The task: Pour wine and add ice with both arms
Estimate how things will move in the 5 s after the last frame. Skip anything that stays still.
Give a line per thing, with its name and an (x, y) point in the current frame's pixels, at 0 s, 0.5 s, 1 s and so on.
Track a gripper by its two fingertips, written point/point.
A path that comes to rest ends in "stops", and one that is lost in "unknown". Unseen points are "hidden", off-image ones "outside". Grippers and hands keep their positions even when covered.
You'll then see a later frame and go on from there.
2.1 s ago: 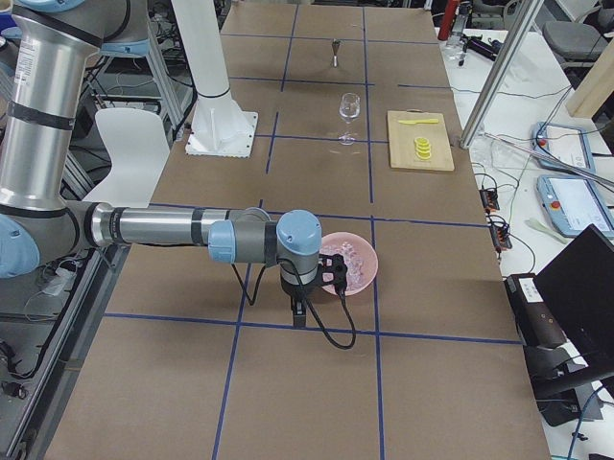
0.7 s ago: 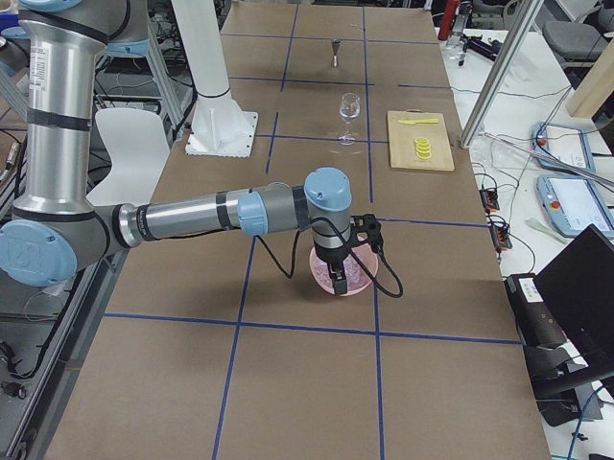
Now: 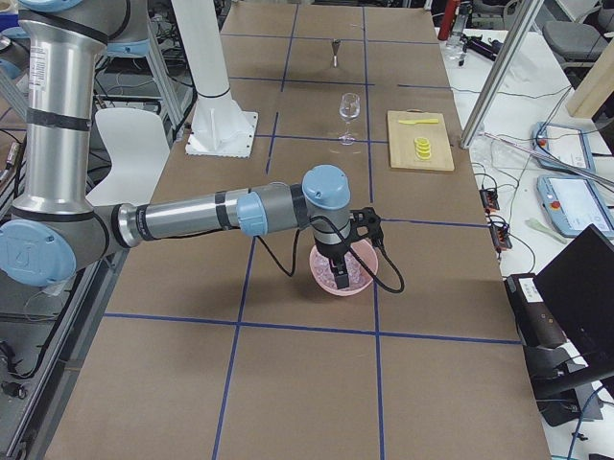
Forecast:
robot's left gripper: outside outside outside outside outside outside outside/(354, 1) (356, 4)/(351, 14) (348, 14)/(345, 23) (339, 34)/(338, 43) (335, 45)/(334, 54)
robot's right gripper: (332, 254)/(341, 285) (339, 238)/(345, 268) (342, 228)/(346, 256) (342, 226)/(345, 252) (328, 238)/(335, 265) (318, 255)/(325, 285) (316, 272)/(324, 305) stops

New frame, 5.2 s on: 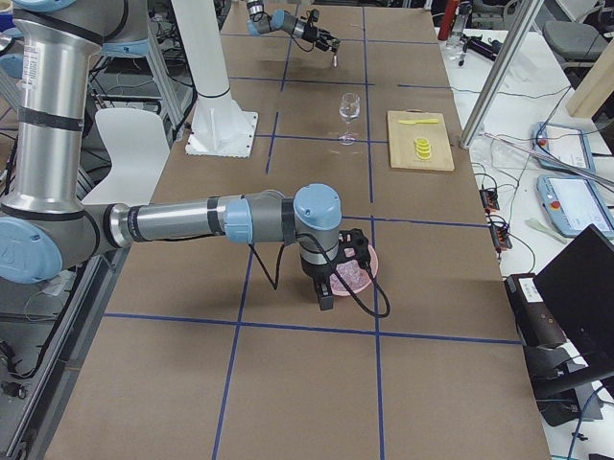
steel jigger: (336, 53) (336, 53) (336, 53) (336, 53) (336, 53) (335, 52) (335, 50) (335, 47) (333, 51) (329, 62) (325, 72)
robot's left gripper: (334, 48)/(333, 57) (334, 54)/(333, 63) (335, 55)/(334, 63) (336, 57)/(335, 62) (336, 59)/(336, 63) (336, 60)/(336, 62) (336, 57)/(336, 59) (337, 56)/(336, 57) (335, 55)/(333, 57) (328, 65)/(325, 66) (326, 83)/(322, 85)

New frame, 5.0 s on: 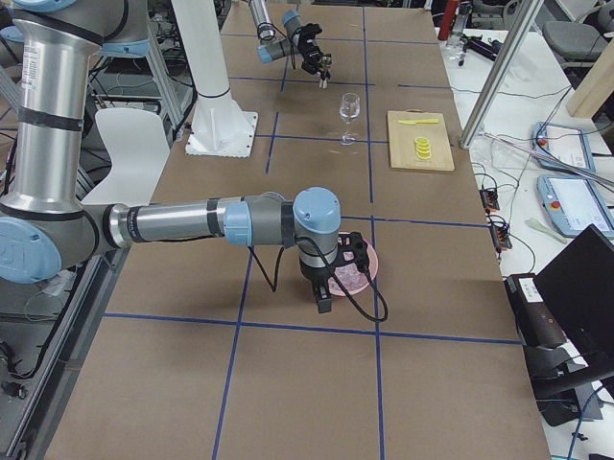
steel jigger: (325, 73) (331, 75) (338, 78) (344, 80) stops
robot's left gripper: (326, 84)/(322, 85) (336, 92)/(331, 94) (346, 92)/(341, 94) stops

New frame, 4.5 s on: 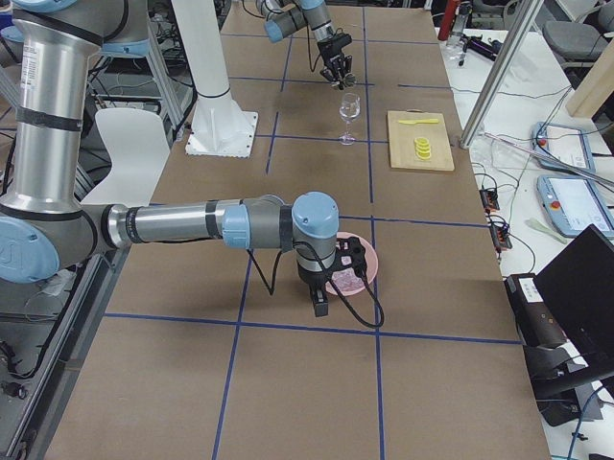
steel jigger: (344, 81) (345, 81) (346, 81) (347, 80) (347, 80) (347, 80) (347, 79) (347, 75) (355, 64) (361, 52) (356, 41)
robot's left gripper: (344, 93)/(340, 95) (344, 92)/(340, 95) (343, 91)/(339, 93) (343, 89)/(339, 92) (343, 90)/(339, 93) (343, 88)/(339, 91) (344, 85)/(340, 88) (344, 83)/(340, 86) (354, 74)/(350, 77) (361, 65)/(357, 68) (352, 54)/(349, 56)

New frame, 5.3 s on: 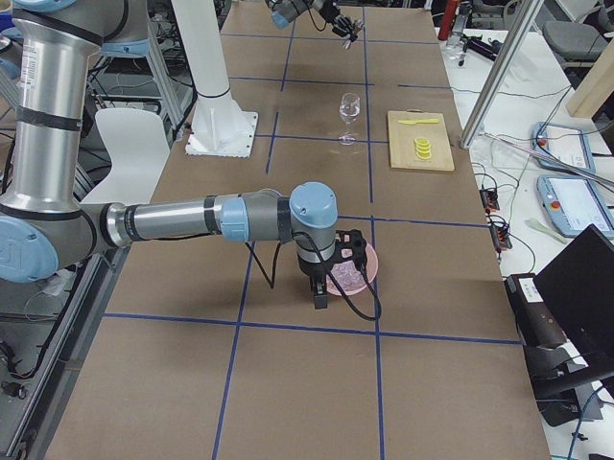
steel jigger: (353, 34) (349, 44) (345, 53) (341, 57) (338, 61) (334, 64) stops
robot's left gripper: (353, 46)/(351, 48) (349, 43)/(348, 45) (346, 59)/(346, 61) (343, 70)/(343, 72) (340, 69)/(340, 71) (336, 72)/(335, 74) (334, 74)/(333, 77) (334, 76)/(333, 78) (334, 76)/(333, 78) (333, 72)/(332, 79) (332, 68)/(330, 77)

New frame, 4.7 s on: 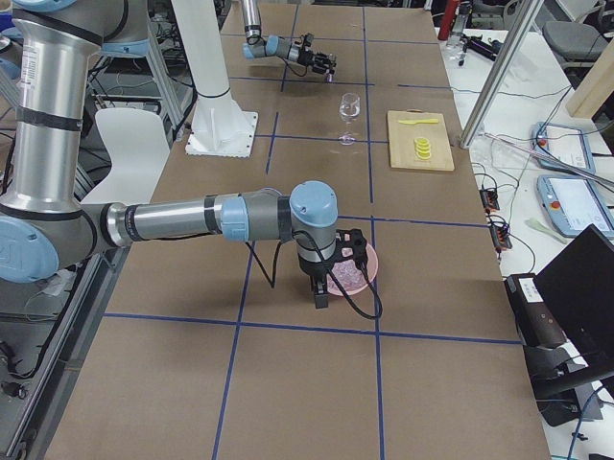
robot's left gripper: (333, 72)/(331, 78) (332, 61)/(329, 70) (332, 49)/(328, 56) (341, 44)/(333, 52) (359, 22)/(348, 34) outside/(352, 3) outside outside stops
robot's right gripper: (316, 271)/(321, 304) (316, 271)/(321, 304) (317, 271)/(321, 304) (320, 268)/(325, 300) (324, 253)/(327, 285) (329, 227)/(329, 257) (327, 218)/(326, 245) (335, 236)/(334, 262) (340, 240)/(338, 261) (342, 245)/(342, 262) (344, 249)/(343, 265)

